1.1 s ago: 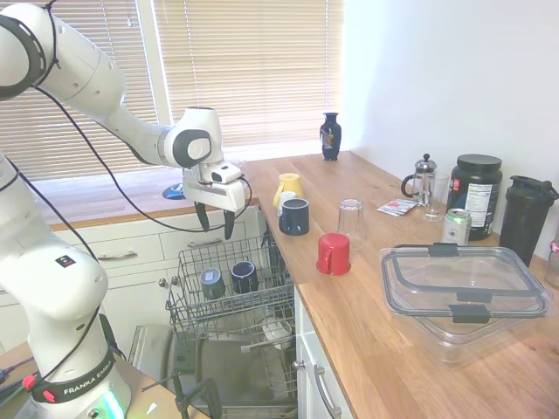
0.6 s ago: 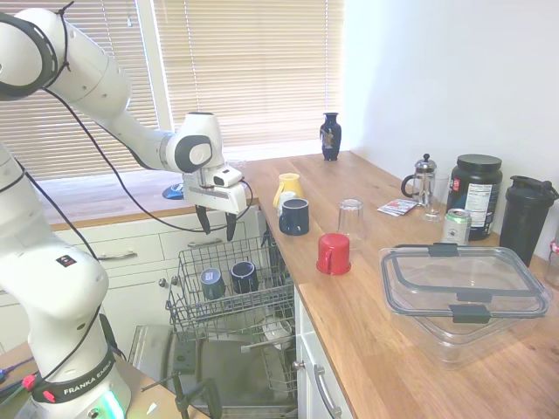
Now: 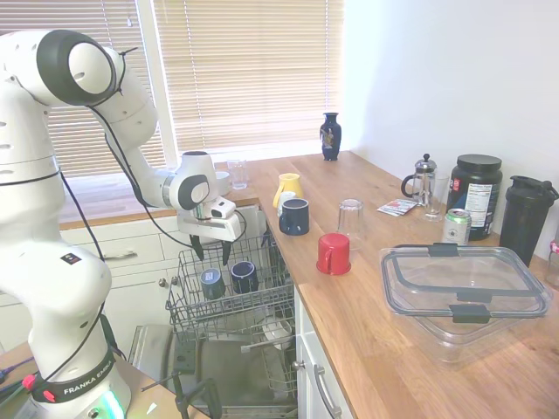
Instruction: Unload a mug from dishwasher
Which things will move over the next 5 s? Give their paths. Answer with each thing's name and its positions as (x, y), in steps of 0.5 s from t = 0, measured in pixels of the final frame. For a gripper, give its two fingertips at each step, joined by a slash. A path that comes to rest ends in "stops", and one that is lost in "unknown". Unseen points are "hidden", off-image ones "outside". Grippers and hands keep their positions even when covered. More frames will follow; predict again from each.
light blue-gray mug: (212, 284) (212, 284) (212, 284) (212, 284) (212, 284) (211, 285) (212, 285) (213, 285) (214, 284) (213, 278) (213, 263)
gripper: (225, 262)/(203, 258) (216, 275)/(193, 275) (214, 282)/(192, 282) (214, 288)/(192, 287) (222, 294)/(200, 293) (221, 293)/(200, 293) (221, 297)/(203, 297) (218, 297)/(206, 297) (213, 297)/(211, 297) (213, 292)/(211, 292) (212, 275)/(210, 275)

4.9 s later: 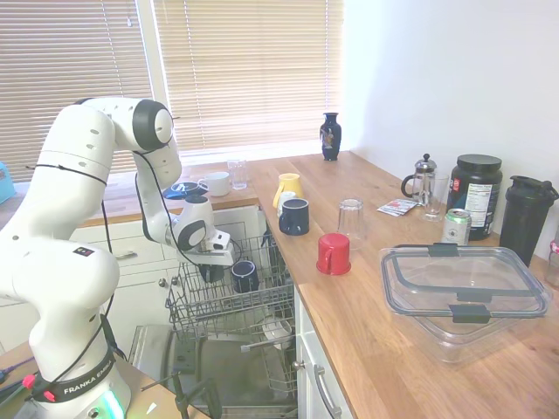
light blue-gray mug: (211, 267) (218, 245) (224, 226) (233, 214) (251, 218) (266, 229) (280, 235) (296, 237) (309, 238) stops
gripper: (211, 279)/(210, 279) (217, 257)/(216, 257) (219, 241)/(217, 241) (226, 228)/(224, 227) (239, 231)/(237, 230) (256, 242)/(254, 241) (271, 249)/(269, 248) (287, 252)/(286, 251) (301, 254)/(299, 253) (302, 254)/(300, 253) (300, 246)/(290, 242)

